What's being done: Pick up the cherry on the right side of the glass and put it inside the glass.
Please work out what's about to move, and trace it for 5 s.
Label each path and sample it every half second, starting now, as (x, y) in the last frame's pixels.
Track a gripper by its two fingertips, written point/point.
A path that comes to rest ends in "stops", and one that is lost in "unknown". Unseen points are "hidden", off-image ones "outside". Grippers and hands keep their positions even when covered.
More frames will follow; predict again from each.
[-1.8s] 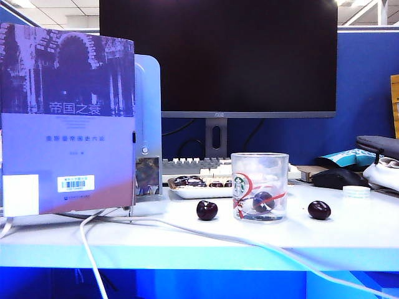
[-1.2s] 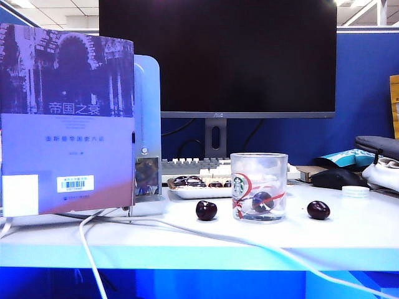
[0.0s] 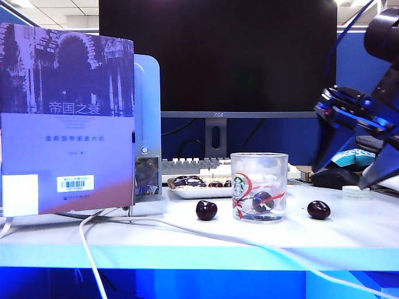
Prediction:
dark cherry: (319, 210) (319, 210) (319, 210) (319, 210) (318, 210) (318, 211) (314, 205) (306, 188) (299, 162) (292, 118) (271, 99)
robot's right gripper: (321, 173)/(371, 189) (310, 174)/(357, 188) (307, 199)/(355, 208) (309, 208)/(357, 213) (309, 208)/(343, 214) (310, 208)/(337, 214) (314, 208)/(333, 212) (307, 194)/(323, 197) (300, 166)/(315, 169) (294, 121)/(308, 125) (271, 96)/(284, 107)

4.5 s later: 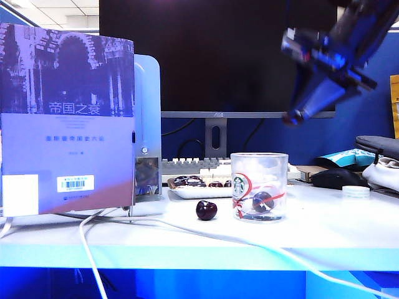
dark cherry: (292, 118) (271, 99) (262, 126) (266, 161) (261, 200) stops
robot's right gripper: (294, 121)/(308, 125) (271, 95)/(284, 107) (266, 117)/(278, 127) (253, 139)/(282, 157) (256, 117)/(265, 123) outside outside outside outside outside outside

